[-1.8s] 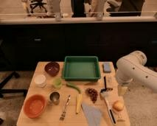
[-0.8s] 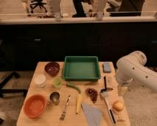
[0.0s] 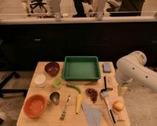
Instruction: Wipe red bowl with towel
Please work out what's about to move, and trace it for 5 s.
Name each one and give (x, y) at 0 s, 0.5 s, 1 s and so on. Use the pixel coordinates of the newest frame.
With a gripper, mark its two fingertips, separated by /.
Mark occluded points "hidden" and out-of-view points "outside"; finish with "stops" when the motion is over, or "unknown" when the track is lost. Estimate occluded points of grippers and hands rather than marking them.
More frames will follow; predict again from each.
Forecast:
robot's right gripper: (119, 95)/(114, 77) (119, 95)/(114, 77) (118, 98)/(113, 80) (117, 101)/(113, 83) (114, 105)/(111, 86) (112, 107)/(110, 88) (111, 108)/(109, 89) (106, 112)/(104, 93) (102, 116)/(102, 97) (97, 120)/(96, 100) (93, 121)/(91, 102)

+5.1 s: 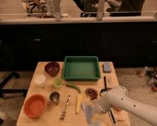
gray-blue towel: (93, 115) (93, 115) (93, 115) (93, 117) (93, 119) (93, 120) (93, 120) (93, 120) (88, 121) (81, 121) (75, 120)
robot's right gripper: (92, 121)/(90, 102) (89, 122)/(88, 103) (89, 121)/(88, 103) (89, 119)/(88, 105) (88, 113)/(88, 110) (88, 112)/(88, 111) (88, 112)/(88, 111) (88, 112)/(88, 111) (84, 114)/(84, 112) (75, 115)/(74, 114) (69, 113)/(69, 112)

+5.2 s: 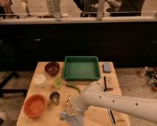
gray-blue towel: (74, 120) (73, 120) (71, 119) (64, 117) (58, 115) (51, 113) (48, 113) (45, 113) (39, 113) (34, 113) (33, 113)
robot's right gripper: (68, 113)/(68, 111) (68, 113)/(67, 111) (65, 113)/(64, 111) (57, 112)/(57, 111) (51, 110)/(50, 109) (44, 109)/(43, 107) (39, 109)/(39, 107) (39, 109)/(39, 107) (31, 108)/(31, 107) (25, 108)/(25, 106) (24, 107)/(24, 106)

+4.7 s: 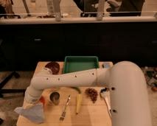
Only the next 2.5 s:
gray-blue towel: (32, 113) (33, 114) (35, 111) (36, 110) (34, 109) (32, 109)
robot's right gripper: (23, 107)/(23, 106) (25, 106)/(25, 105) (28, 102)/(28, 101) (28, 101)/(28, 100) (26, 101)/(25, 100) (25, 104)/(25, 103)

